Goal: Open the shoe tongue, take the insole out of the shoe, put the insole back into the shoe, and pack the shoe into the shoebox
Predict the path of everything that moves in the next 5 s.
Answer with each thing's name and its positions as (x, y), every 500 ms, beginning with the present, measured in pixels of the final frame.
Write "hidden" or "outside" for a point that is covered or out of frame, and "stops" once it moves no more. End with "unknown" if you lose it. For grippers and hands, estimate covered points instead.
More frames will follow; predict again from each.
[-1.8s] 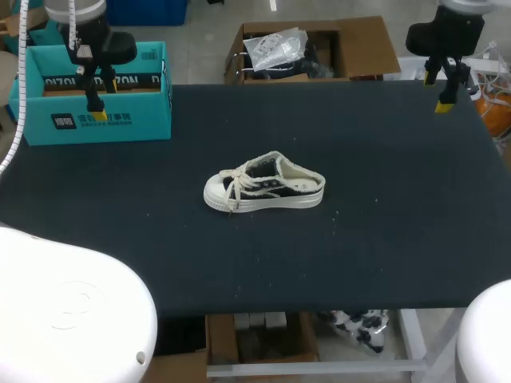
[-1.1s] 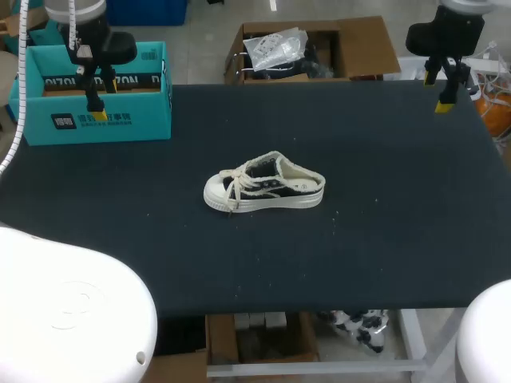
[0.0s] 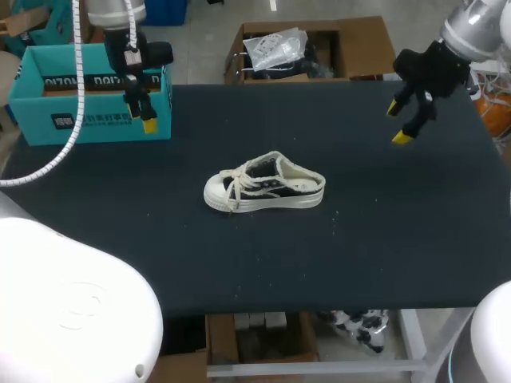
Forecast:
robot's left gripper: (143, 117) (155, 135) (160, 135) (196, 138) (223, 143) (234, 148) (244, 150) (265, 151) (270, 160) (267, 156) (224, 159)
robot's right gripper: (396, 123) (364, 141) (363, 143) (342, 159) (324, 178) (310, 188) (306, 189) stops

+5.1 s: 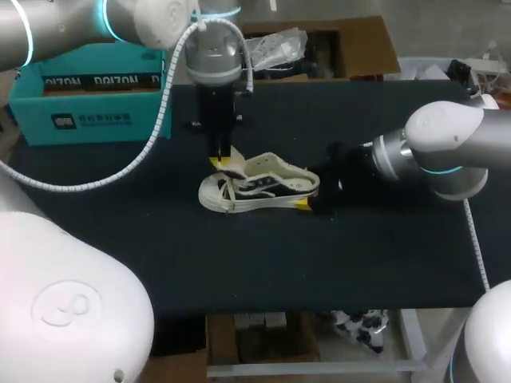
robot's left gripper: (219, 161) (211, 165) (239, 133) (254, 128) (261, 152) (262, 162) (269, 184) (271, 194) (269, 195) (269, 194) (267, 188)

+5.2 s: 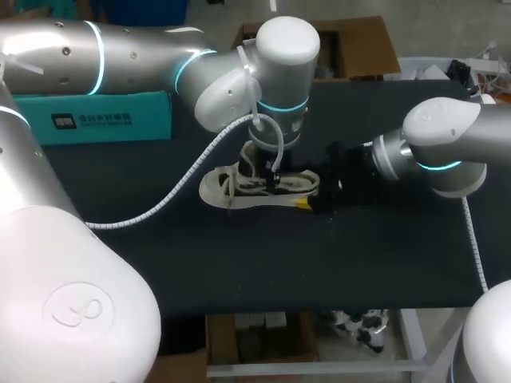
blue and white insole: (261, 187) (262, 183) (264, 180) (270, 178) (277, 182) (277, 183) (278, 184) (278, 180) (285, 174) (296, 158) (302, 145)
robot's left gripper: (267, 184) (266, 181) (269, 172) (272, 165) (282, 166) (293, 177) (303, 178) (304, 172) (305, 167) (305, 147) (303, 128)
robot's right gripper: (302, 189) (302, 188) (303, 188) (303, 189) (303, 189) (303, 189) (303, 189) (303, 189) (303, 189) (305, 189) (321, 192)

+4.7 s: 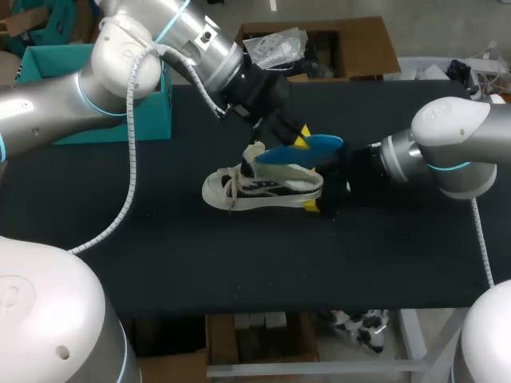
black and white canvas shoe: (262, 184) (262, 184) (262, 184) (262, 184) (262, 184) (262, 184) (262, 184) (262, 184) (266, 184) (271, 191) (276, 197)
blue and white insole: (300, 151) (303, 143) (307, 134) (302, 118) (260, 112) (198, 114) (164, 121) (154, 126) (178, 115) (211, 97) (220, 91)
robot's left gripper: (306, 140) (304, 126) (305, 124) (295, 104) (239, 79) (168, 90) (132, 112) (129, 113) (149, 106) (190, 82) (197, 74)
robot's right gripper: (310, 190) (328, 187) (343, 161) (338, 147) (313, 136) (284, 145) (276, 153) (276, 156) (279, 157) (286, 168) (291, 181)

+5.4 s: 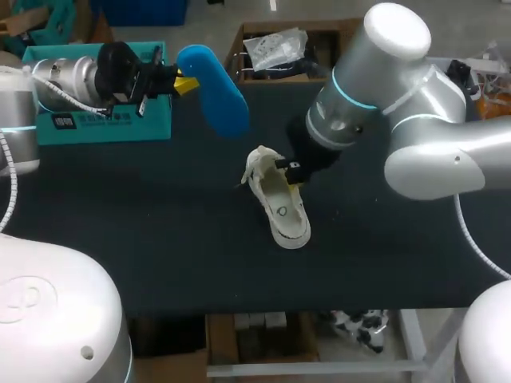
blue and white insole: (216, 92) (223, 94) (231, 109) (234, 114) (234, 130) (245, 138) (255, 149) (258, 155) (258, 155) (261, 152) (271, 152)
robot's left gripper: (191, 76) (198, 79) (207, 87) (209, 90) (212, 102) (219, 104) (236, 123) (238, 123) (238, 123) (238, 123) (251, 127)
robot's right gripper: (296, 183) (301, 184) (311, 180) (313, 177) (328, 178) (335, 179) (345, 192) (346, 195) (335, 206) (335, 206) (325, 209)

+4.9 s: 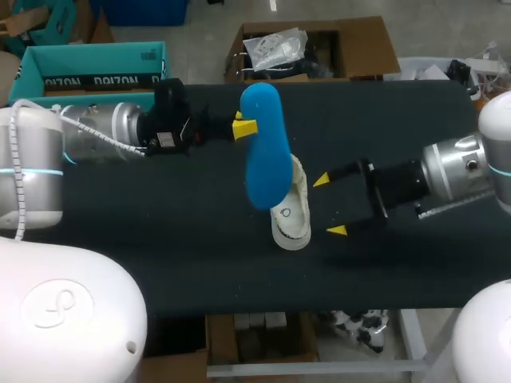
blue and white insole: (267, 147) (287, 171) (306, 180) (309, 182) (313, 195) (321, 209) (326, 226) (324, 235) stops
robot's left gripper: (249, 122) (273, 158) (291, 169) (292, 168) (268, 160) (257, 145) (249, 141) stops
robot's right gripper: (328, 208) (320, 206) (319, 202) (320, 199) (320, 210) (325, 219) (327, 234) (326, 245) (324, 244) stops

